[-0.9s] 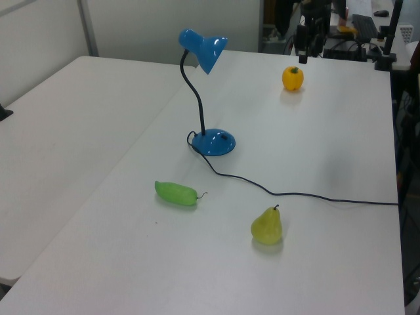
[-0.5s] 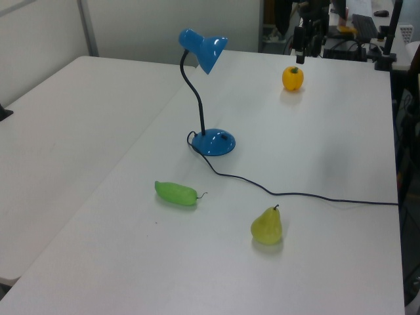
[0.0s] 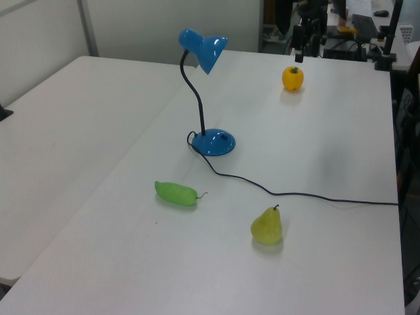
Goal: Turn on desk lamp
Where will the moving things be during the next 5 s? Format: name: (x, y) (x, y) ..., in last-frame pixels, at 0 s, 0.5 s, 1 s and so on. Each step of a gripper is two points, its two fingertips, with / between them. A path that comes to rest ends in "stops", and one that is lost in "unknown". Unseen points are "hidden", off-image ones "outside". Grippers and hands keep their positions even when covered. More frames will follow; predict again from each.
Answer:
gripper: (314, 53)/(299, 62) (315, 43)/(304, 53) (309, 52)/(303, 58) (287, 56)/(287, 56) (267, 67)/(267, 67) (250, 82)/(250, 82) (240, 98)/(240, 98) (235, 115)/(235, 115) (229, 126)/(229, 126) (225, 133)/(225, 133) (223, 134)/(223, 134)

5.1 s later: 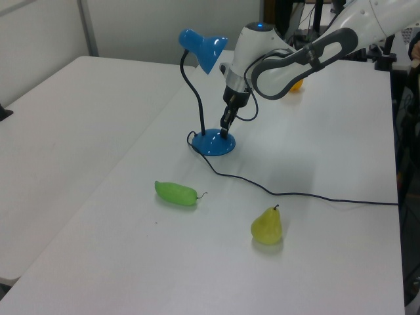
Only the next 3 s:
gripper: (224, 135)/(223, 135) (221, 135)/(221, 135) (219, 131)/(219, 131) (243, 108)/(243, 108) (276, 86)/(276, 86) (301, 72)/(296, 78) (309, 65)/(298, 76)

